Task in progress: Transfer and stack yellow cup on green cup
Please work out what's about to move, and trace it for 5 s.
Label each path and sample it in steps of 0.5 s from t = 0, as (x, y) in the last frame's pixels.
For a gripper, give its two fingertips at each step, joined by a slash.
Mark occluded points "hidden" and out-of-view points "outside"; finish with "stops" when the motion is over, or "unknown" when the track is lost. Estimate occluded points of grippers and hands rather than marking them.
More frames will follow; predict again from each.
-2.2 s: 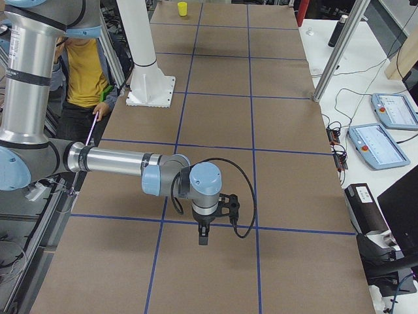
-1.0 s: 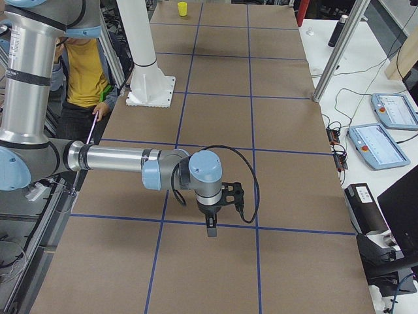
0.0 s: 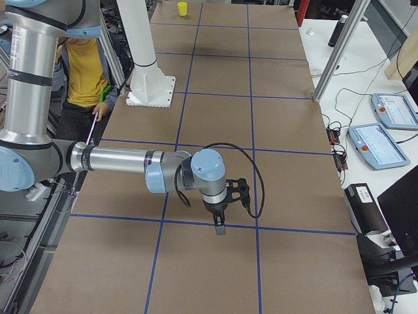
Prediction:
robot's left gripper: outside outside outside outside outside outside (191, 1)/(200, 3) (185, 7)/(193, 7) (183, 7)/(190, 6) (181, 8)/(188, 7) (178, 8)/(184, 6)
robot's right gripper: (219, 207)/(222, 230) (215, 210)/(218, 234) (212, 214)/(214, 238) (209, 216)/(210, 240) (206, 216)/(207, 240) stops

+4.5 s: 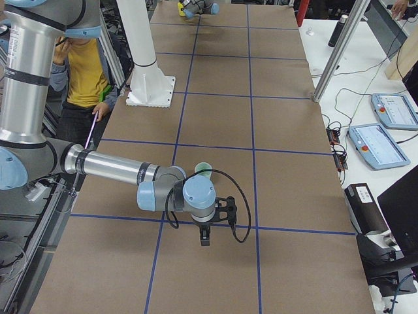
robot's left gripper: (181, 8)/(187, 7) (178, 9)/(184, 6) (177, 9)/(183, 6) (177, 8)/(182, 6) (175, 3)/(180, 1) outside outside outside outside outside outside
robot's right gripper: (206, 214)/(206, 238) (206, 213)/(207, 237) (206, 213)/(207, 237) (206, 213)/(207, 237) (206, 213)/(207, 237) (206, 213)/(207, 237) (208, 211)/(209, 235) (212, 204)/(215, 228) (218, 198)/(222, 221) (223, 189)/(229, 211) (223, 188)/(229, 211)

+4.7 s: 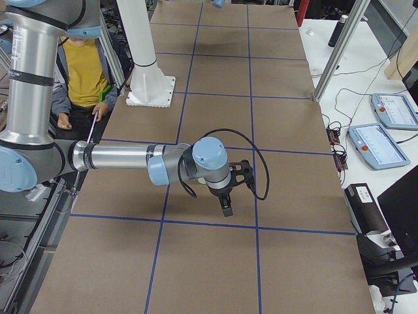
yellow cup: hidden hidden (277, 20) (270, 27) (256, 40) (242, 53) (234, 60) (232, 61) (230, 62) stops
robot's left gripper: outside outside (278, 14)/(281, 17) (277, 27)/(274, 33) (257, 50)/(250, 54) (244, 59)/(234, 62) (239, 61)/(229, 64) (238, 62)/(227, 65) stops
robot's right gripper: (223, 188)/(229, 211) (223, 188)/(229, 211) (223, 188)/(229, 210) (232, 177)/(239, 199) (242, 148)/(256, 166) (249, 108)/(260, 125) (245, 70)/(249, 88) (240, 53)/(241, 69) (237, 51)/(238, 66) (234, 57)/(235, 71) (232, 59)/(233, 72)

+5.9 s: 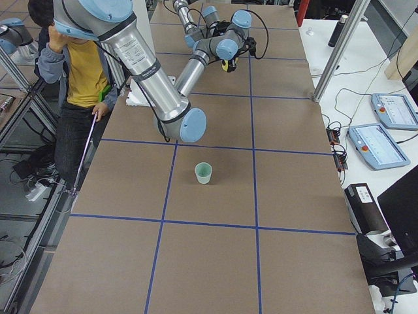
yellow cup: (228, 62) (228, 62) (227, 62) (227, 62) (227, 62) (228, 63) (230, 63) (237, 66) (254, 77) (259, 89) (260, 101)
robot's left gripper: (236, 61)/(225, 64) (236, 61)/(225, 64) (235, 61)/(225, 64) (234, 62)/(224, 64) (234, 62)/(223, 64) (233, 62)/(223, 65) (235, 61)/(220, 64) (235, 61)/(220, 65) (236, 61)/(222, 65) (245, 61)/(233, 67) (256, 52)/(247, 60)
robot's right gripper: (227, 63)/(229, 71) (227, 63)/(228, 70) (228, 64)/(229, 70) (229, 64)/(230, 69) (229, 62)/(230, 67) (230, 64)/(230, 66) (232, 66)/(233, 67) (240, 69)/(240, 69) (256, 80)/(256, 81) (265, 95)/(265, 95) (265, 105)/(265, 105)

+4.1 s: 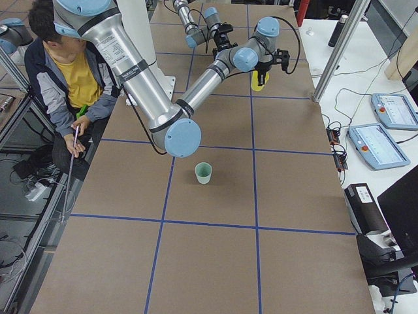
yellow cup: (259, 80) (260, 92) (260, 104) (256, 117) (242, 134) (225, 148) (213, 155) (203, 162) (203, 163) stops
robot's left gripper: (238, 61)/(224, 65) (249, 60)/(237, 66) (258, 48)/(249, 56) (257, 26)/(252, 33) (250, 4)/(245, 12) outside/(236, 2) outside/(232, 0) stops
robot's right gripper: (260, 84)/(260, 85) (266, 98)/(266, 99) (265, 107)/(265, 107) (260, 119)/(260, 120) (251, 135)/(251, 136) (226, 153)/(226, 154) (207, 158)/(207, 159) (202, 166)/(202, 167) (205, 167)/(205, 168) stops

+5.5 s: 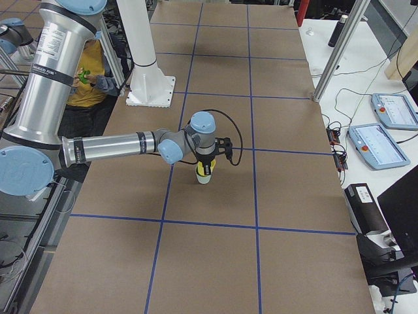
robot's left gripper: outside/(230, 1) outside/(230, 1) outside/(230, 1) outside/(230, 1) outside outside outside stops
robot's right gripper: (207, 171)/(207, 172) (208, 171)/(208, 172) (207, 170)/(208, 174) (213, 160)/(216, 176) (226, 172)/(227, 192) (222, 189)/(223, 211) (211, 206)/(211, 228) (206, 212)/(204, 235) stops

